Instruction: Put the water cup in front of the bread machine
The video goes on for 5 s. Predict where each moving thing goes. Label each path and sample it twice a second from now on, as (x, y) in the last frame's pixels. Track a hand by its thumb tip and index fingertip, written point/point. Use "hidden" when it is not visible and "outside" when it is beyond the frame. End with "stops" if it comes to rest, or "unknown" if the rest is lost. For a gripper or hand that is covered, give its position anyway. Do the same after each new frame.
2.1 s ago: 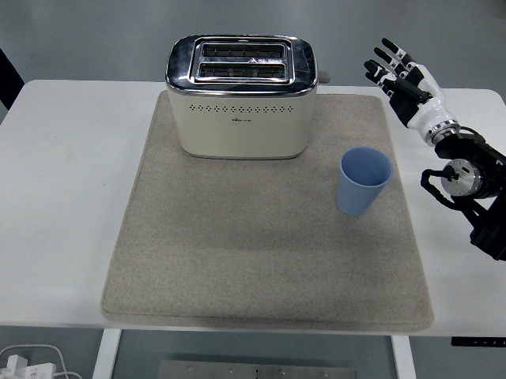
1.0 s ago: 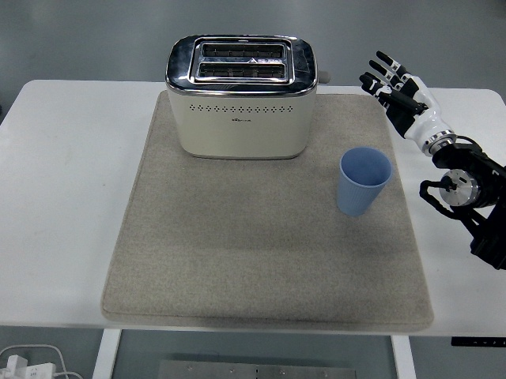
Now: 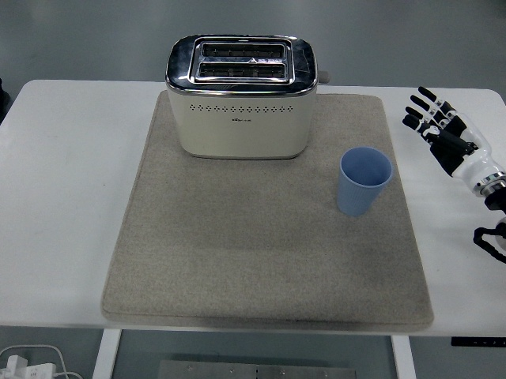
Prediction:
blue plastic cup: (364, 180) (364, 180) (364, 180) (364, 180) (362, 180) (357, 181) (350, 182) (349, 183) (346, 184) (341, 186) (331, 189)
black and white robot hand: (404, 121)/(420, 89) (425, 147)/(442, 115) (421, 165)/(440, 135) (400, 190)/(411, 153) (383, 205)/(389, 158) (369, 205)/(379, 156) (357, 200)/(363, 150) (346, 199)/(353, 148) (335, 198)/(341, 148) (326, 198)/(331, 150) (317, 200)/(319, 153)

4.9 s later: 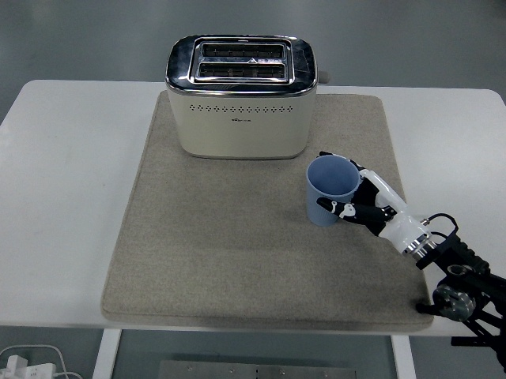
blue plastic cup: (332, 189) (328, 188) (318, 169) (279, 160) (238, 155) (228, 160) (233, 163) (238, 168) (241, 172) stops
black and white robot hand: (318, 201)/(320, 153) (315, 198)/(315, 153) (304, 180)/(305, 132) (265, 172)/(265, 124) (223, 168)/(223, 119) (213, 172)/(212, 126) (219, 175)/(219, 130) (223, 178)/(225, 134) (226, 185)/(229, 139) (227, 184)/(236, 132) (225, 187)/(234, 135)

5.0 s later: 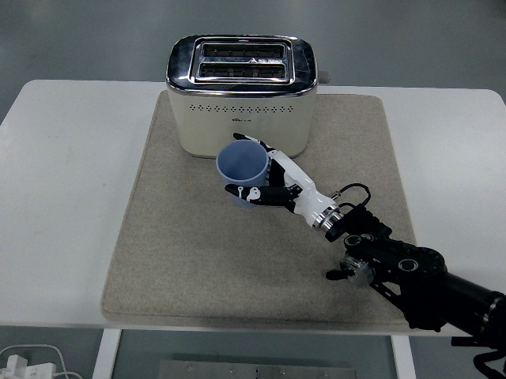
blue plastic cup: (243, 172) (244, 173) (244, 173) (245, 174) (245, 174) (246, 174) (249, 173) (254, 171) (257, 170) stops
black and white robot hand: (225, 187)/(234, 135) (225, 190)/(233, 137) (226, 191)/(234, 139) (228, 191)/(236, 140) (228, 190)/(237, 140) (234, 189)/(241, 140) (247, 190)/(256, 141) (261, 187)/(269, 140) (283, 183)/(290, 137) (319, 166)/(328, 124) (353, 134)/(364, 97)

